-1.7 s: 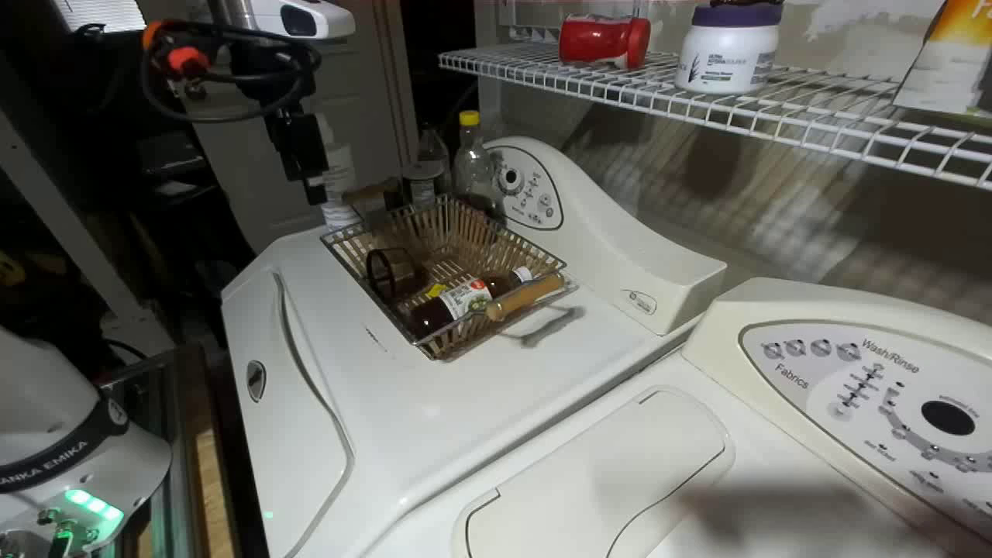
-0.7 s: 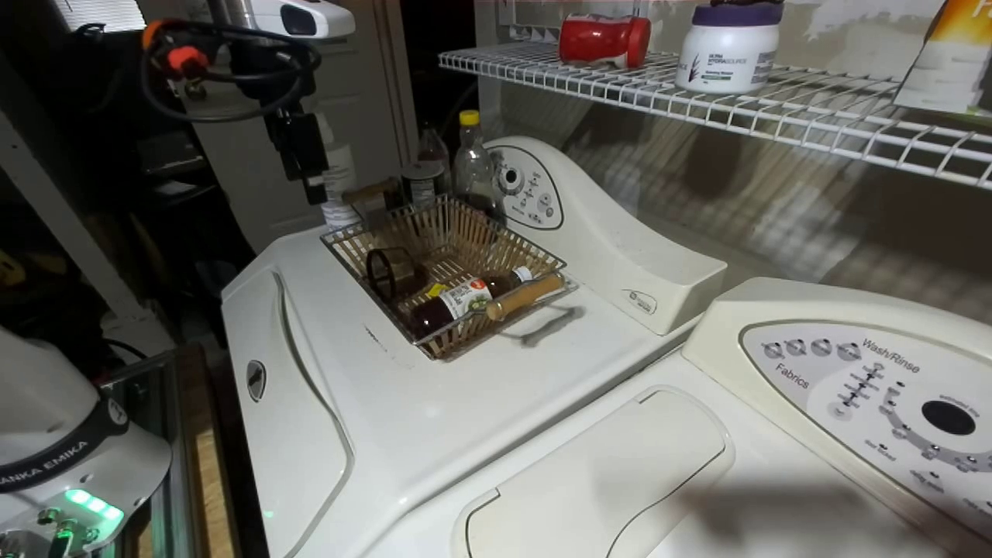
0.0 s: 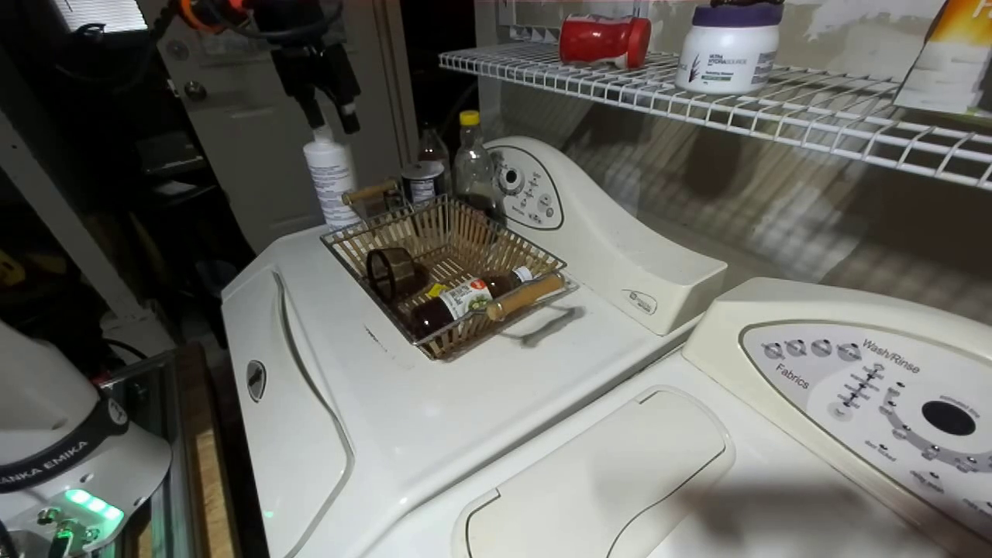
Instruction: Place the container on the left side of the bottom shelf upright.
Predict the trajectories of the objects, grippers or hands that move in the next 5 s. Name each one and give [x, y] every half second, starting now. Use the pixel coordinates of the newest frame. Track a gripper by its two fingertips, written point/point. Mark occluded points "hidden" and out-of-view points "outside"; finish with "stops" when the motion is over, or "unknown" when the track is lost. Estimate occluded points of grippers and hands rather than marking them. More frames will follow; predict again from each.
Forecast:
gripper: [352, 132]/[321, 128] [411, 68]/[383, 66] [434, 19]/[404, 25] [442, 16]/[414, 19] [472, 12]/outside [526, 4]/outside outside [588, 16]/outside [600, 36]/[611, 10] [607, 47]/[619, 21] [614, 43]/[622, 25]

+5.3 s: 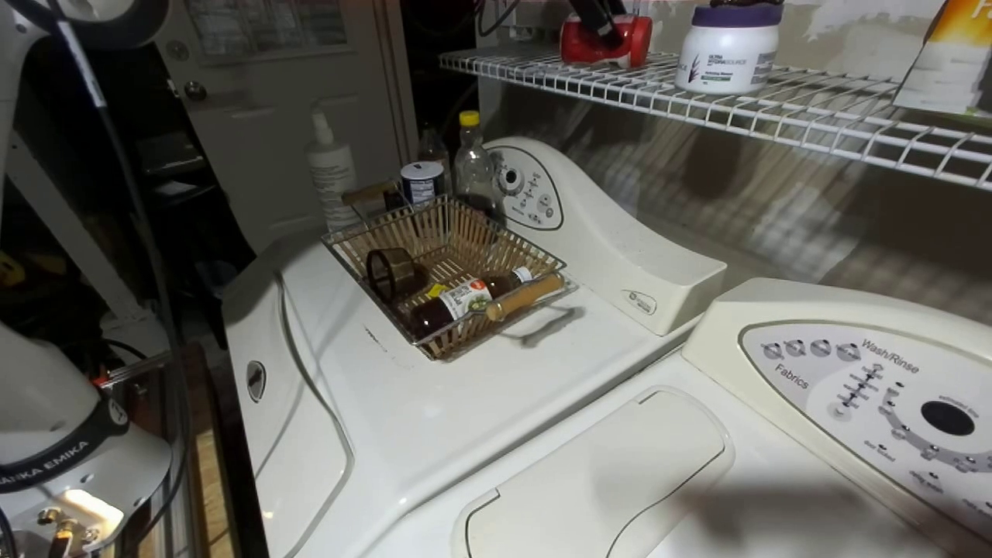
red plastic container: [606, 39] [626, 21] [609, 18] [591, 12] [591, 5] [592, 10] [578, 21] [550, 20] [540, 10] [552, 3] [573, 7]
gripper: [616, 41]/[624, 22] [643, 14]/outside outside outside outside outside [586, 11]/outside [556, 7]/outside outside outside outside

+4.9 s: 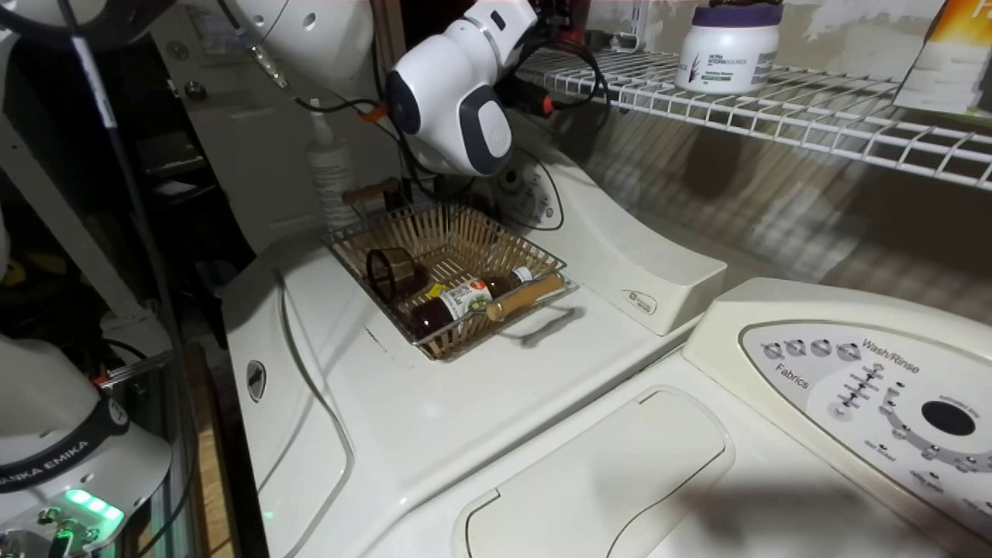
red plastic container: [569, 5] [583, 13] [586, 22] stops
gripper: outside outside outside outside outside [598, 1]/[557, 3] [580, 3]/[545, 7] [575, 14]/[546, 22] [554, 12]/[527, 20] stops

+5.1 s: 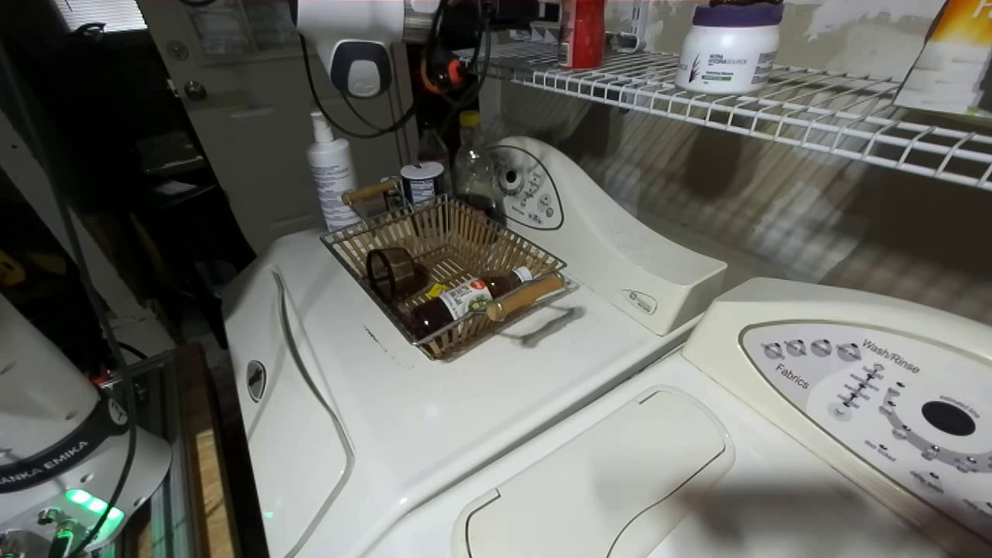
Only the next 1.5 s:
gripper: [554, 10]/[527, 19] outside outside outside

